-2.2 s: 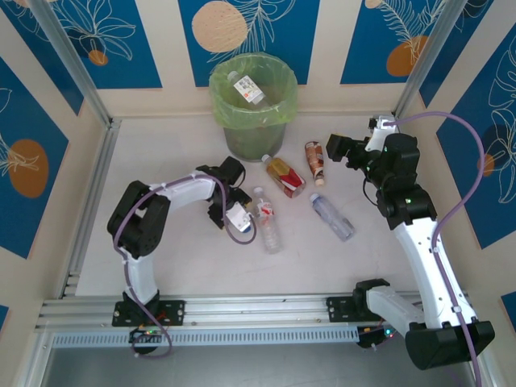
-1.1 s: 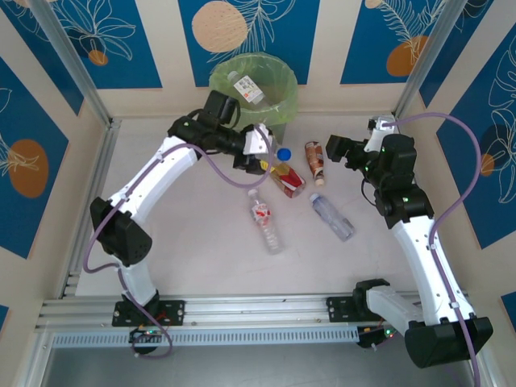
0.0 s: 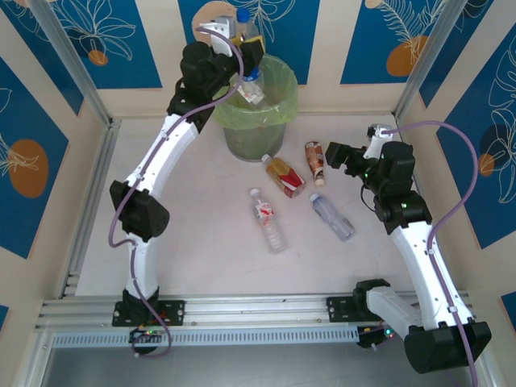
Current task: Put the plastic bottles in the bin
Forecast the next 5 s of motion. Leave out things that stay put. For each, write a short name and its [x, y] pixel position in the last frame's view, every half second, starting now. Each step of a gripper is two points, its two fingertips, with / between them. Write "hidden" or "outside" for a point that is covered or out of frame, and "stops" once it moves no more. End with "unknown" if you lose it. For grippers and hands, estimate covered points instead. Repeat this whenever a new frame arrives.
blue-capped bottle with blue label: [249, 54] [251, 63] [248, 65] [231, 69] [235, 78] [246, 71] [250, 82] [255, 93] [258, 102] stops
clear bottle with white label: [250, 91] [250, 92] [250, 93] [250, 93] [255, 90] [271, 82] [273, 88] [275, 94] [277, 98] stops
robot's left gripper: [246, 37]/[260, 39] [245, 48]/[259, 49] [247, 48]/[260, 50] [222, 56]/[237, 56] [228, 68]/[241, 65] [244, 51]/[254, 47] [246, 62]/[262, 61] [234, 59]/[261, 59] [225, 66]/[253, 67] [211, 112]/[239, 113] [188, 133]/[217, 132]
robot's right gripper: [334, 144]/[363, 148] [332, 145]/[360, 150] [330, 146]/[357, 151] [329, 145]/[356, 150] [329, 145]/[356, 150] [329, 145]/[356, 150] [329, 145]/[356, 150] [329, 145]/[356, 151] [324, 163]/[351, 170] [313, 193]/[340, 197] [308, 207]/[334, 205]

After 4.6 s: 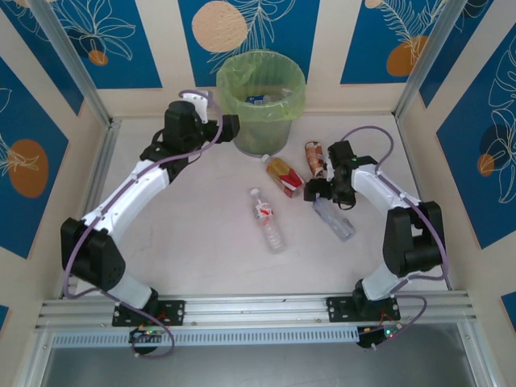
clear bluish bottle: [333, 218] [333, 218] [332, 214] [331, 211] [331, 208] [319, 159] [301, 98] [287, 49] [280, 63] [260, 87] [248, 96]
robot's left gripper: [207, 117]/[235, 118] [184, 134]/[213, 132] [176, 136]/[205, 131] [172, 139]/[201, 132] [170, 143]/[198, 135] [168, 144]/[196, 136] [164, 147]/[192, 138] [164, 150]/[192, 142] [170, 152]/[198, 146] [170, 154]/[199, 149] [174, 156]/[202, 151]
robot's right gripper: [311, 198]/[338, 201] [308, 209]/[334, 207] [314, 215]/[332, 212] [318, 211]/[332, 209] [321, 198]/[335, 197] [311, 145]/[325, 145] [294, 83]/[306, 82] [284, 29]/[294, 30] [281, 34]/[291, 38] [264, 55]/[280, 57] [263, 48]/[283, 46]

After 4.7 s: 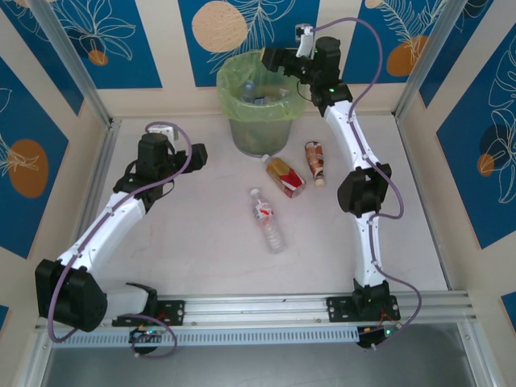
clear bottle with red and white label: [267, 221] [267, 221] [267, 221] [267, 221] [267, 221] [266, 221] [263, 223] [262, 223] [261, 223] [260, 221] [251, 204]
robot's left gripper: [172, 154]/[200, 149] [175, 157]/[203, 152] [181, 160]/[207, 153] [210, 186]/[237, 179] [226, 203]/[255, 198] [243, 211]/[272, 209] [249, 215]/[276, 214] [248, 215]/[271, 215] [253, 211]/[270, 214] [255, 210]/[270, 213] [249, 195]/[264, 199]
robot's right gripper: [263, 50]/[281, 51] [263, 52]/[283, 50] [271, 62]/[293, 59] [298, 105]/[323, 105] [310, 153]/[334, 160] [314, 159]/[338, 168] stops

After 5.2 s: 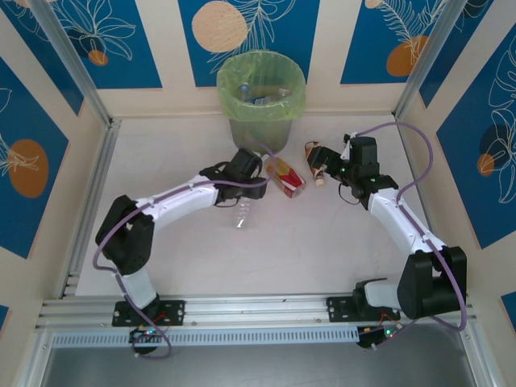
clear bottle with red and white label: [247, 194] [244, 159] [241, 99] [244, 58] [244, 59] [250, 72] [257, 84] [260, 90] stops
robot's left gripper: [244, 183]/[260, 186] [240, 146]/[255, 148] [235, 86]/[251, 85] [238, 40]/[253, 37] [234, 38]/[250, 37] [228, 51]/[254, 53] [227, 52]/[257, 52] [236, 62]/[265, 62] [226, 92]/[252, 91] [210, 131]/[234, 129] [186, 159]/[213, 153]
robot's right gripper: [314, 155]/[337, 165] [308, 158]/[331, 167] [296, 166]/[320, 172] [295, 169]/[320, 174] [295, 171]/[320, 177] [293, 172]/[319, 177] [292, 173]/[317, 177] [287, 173]/[313, 174] [274, 175]/[298, 167] [272, 179]/[293, 167] [272, 180]/[292, 170]

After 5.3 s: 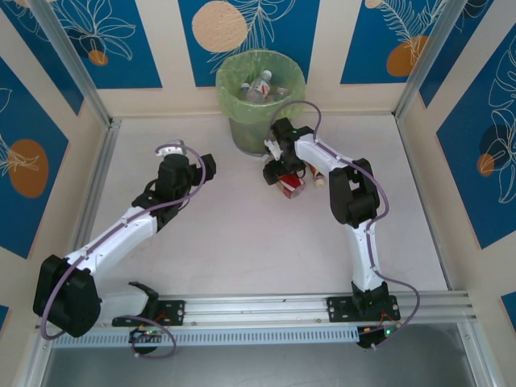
gold and red bottle: [284, 177] [280, 179] [276, 180] [270, 177] [277, 161] [293, 131] [293, 96] [292, 65] [288, 46] [272, 67] [268, 75]
robot's left gripper: [178, 167]/[206, 158] [177, 172]/[204, 163] [175, 173]/[202, 163] [172, 175]/[199, 164] [170, 176]/[197, 165] [172, 177]/[199, 165] stops
robot's right gripper: [272, 181]/[290, 171] [270, 184]/[284, 176] [269, 184]/[282, 176] [263, 182]/[275, 174] [268, 164]/[280, 159] [285, 133]/[297, 130] [288, 94]/[300, 92] [284, 61]/[297, 61] [279, 47]/[294, 47] [269, 59]/[292, 54] [281, 72]/[307, 66]

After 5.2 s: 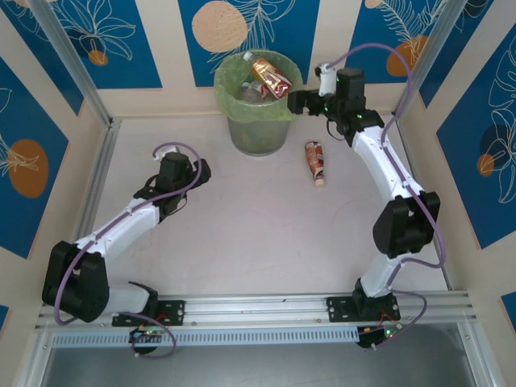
small brown bottle: [315, 162] [315, 162] [315, 162] [315, 162] [315, 162] [315, 163] [318, 151] [319, 128] [307, 101] [280, 84] [268, 71]
robot's left gripper: [175, 178]/[201, 166] [182, 172]/[207, 163] [182, 174]/[208, 165] [182, 176]/[207, 168] [182, 177]/[208, 168] [182, 177]/[208, 168] [182, 178]/[208, 169] [182, 178]/[208, 170] [192, 173]/[217, 166] stops
robot's right gripper: [291, 95]/[318, 92] [309, 143]/[334, 146] [305, 164]/[330, 167] [306, 157]/[326, 157] [306, 163]/[324, 161] [308, 165]/[322, 163] [308, 151]/[321, 151] [310, 130]/[321, 131] [297, 97]/[307, 99] [264, 83]/[274, 84] [257, 63]/[267, 68]

